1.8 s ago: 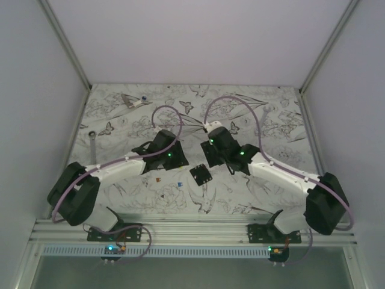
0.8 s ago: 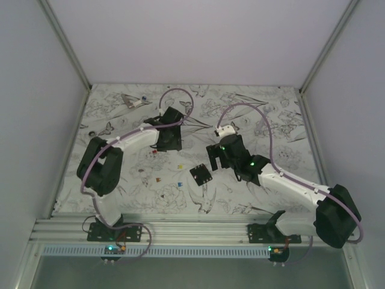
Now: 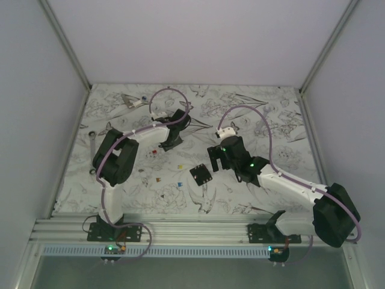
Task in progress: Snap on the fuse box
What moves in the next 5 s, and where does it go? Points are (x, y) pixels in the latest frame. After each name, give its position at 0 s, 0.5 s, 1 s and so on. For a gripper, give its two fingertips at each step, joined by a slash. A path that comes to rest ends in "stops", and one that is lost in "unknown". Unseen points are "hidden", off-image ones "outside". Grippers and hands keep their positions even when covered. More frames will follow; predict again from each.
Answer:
red blade fuse: hidden hidden hidden hidden (156, 156) hidden hidden (168, 161) (170, 161) stops
robot's left gripper: (168, 149)/(175, 145) (170, 149)/(172, 148) (155, 157)/(159, 156) (153, 158)/(161, 156) (153, 156)/(160, 151) (152, 158)/(157, 153) (155, 157)/(158, 156) (169, 162)/(173, 162) (167, 159)/(174, 157) (169, 162)/(176, 159) (171, 161)/(174, 160)

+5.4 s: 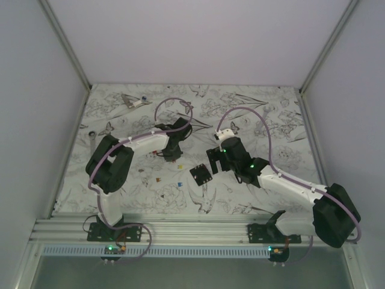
red blade fuse: (173, 161) (174, 161) (179, 160) (180, 161) (180, 162) (180, 162) (181, 161) (182, 160) (184, 160) (190, 162) (194, 163)
robot's left gripper: (172, 160)/(174, 160) (171, 160)/(177, 159) (171, 159)/(178, 157) (172, 161)/(182, 159) (178, 158)/(187, 158) (179, 161)/(185, 161) (179, 163)/(184, 163) (181, 161)/(185, 161) (182, 160)/(185, 160) (182, 154)/(186, 154) (172, 162)/(183, 162)
robot's right gripper: (212, 163)/(231, 155) (211, 163)/(230, 155) (211, 163)/(230, 155) (211, 163)/(230, 155) (212, 164)/(230, 155) (212, 164)/(230, 155) (212, 164)/(230, 155) (212, 163)/(230, 155) (212, 163)/(230, 155) (213, 158)/(231, 152) (204, 157)/(219, 151)

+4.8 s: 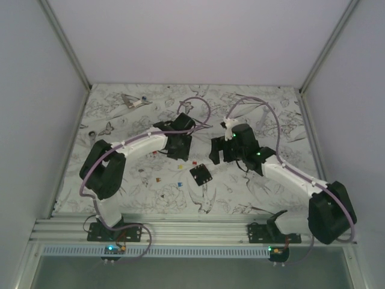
robot's left gripper: (178, 159)/(186, 160) (167, 163)/(179, 164) (177, 162)/(184, 170) (179, 163)/(183, 171) (179, 160)/(182, 164) (173, 156)/(182, 163) (175, 162)/(183, 167) (177, 164)/(183, 168) (176, 165)/(181, 168) (177, 166)/(183, 170) (176, 168)/(182, 172)
robot's right gripper: (210, 157)/(226, 151) (197, 159)/(212, 151) (210, 159)/(228, 153) stops

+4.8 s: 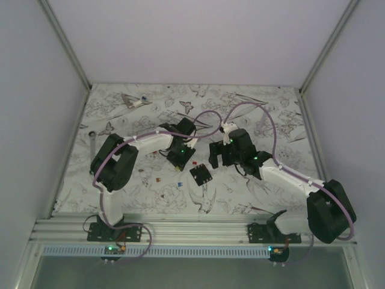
robot's left gripper: (177, 167)/(183, 170) (176, 169)/(181, 172) (177, 167)/(182, 171) (176, 168)/(180, 171) (177, 168)/(180, 170) (178, 166)/(181, 168) (178, 159)/(181, 161) (189, 159)/(191, 162) (194, 158)/(196, 161) stops
robot's right gripper: (209, 160)/(227, 154) (210, 160)/(227, 154) (210, 161)/(227, 155) (210, 160)/(228, 155) (210, 160)/(228, 155) (209, 159)/(226, 153) (207, 153)/(220, 151) (200, 151)/(207, 151) (196, 154)/(200, 155) (196, 157)/(199, 157) (194, 159)/(195, 159)

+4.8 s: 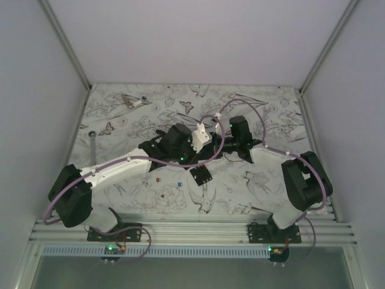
robot's left gripper: (195, 159)/(198, 162) (195, 160)/(197, 163) (196, 157)/(200, 163) (183, 160)/(192, 167) (179, 166)/(192, 170) (180, 169)/(196, 171) (180, 170)/(196, 171) (180, 170)/(197, 171) (181, 170)/(198, 171) (180, 169)/(197, 170) (180, 169)/(196, 168)
robot's right gripper: (195, 159)/(196, 159) (195, 159)/(195, 159) (197, 160)/(197, 160) (205, 157)/(205, 157) (206, 165)/(206, 165) (207, 168)/(207, 168) stops

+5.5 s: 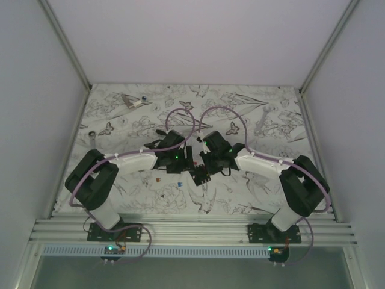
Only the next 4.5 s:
robot's left gripper: (181, 172)/(195, 170) (184, 172)/(196, 170) (175, 169)/(189, 168) (146, 177)/(162, 170) (138, 180)/(154, 169) (133, 184)/(149, 171) (126, 185)/(141, 170) (126, 184)/(140, 169) (130, 184)/(144, 170) (140, 182)/(156, 172)
robot's right gripper: (206, 172)/(207, 172) (205, 171)/(205, 171) (201, 165)/(207, 162) (187, 175)/(194, 166) (175, 188)/(176, 178) (180, 191)/(179, 181) (179, 190)/(178, 181) (179, 184)/(179, 181) (180, 180)/(181, 177) (183, 167)/(186, 165)

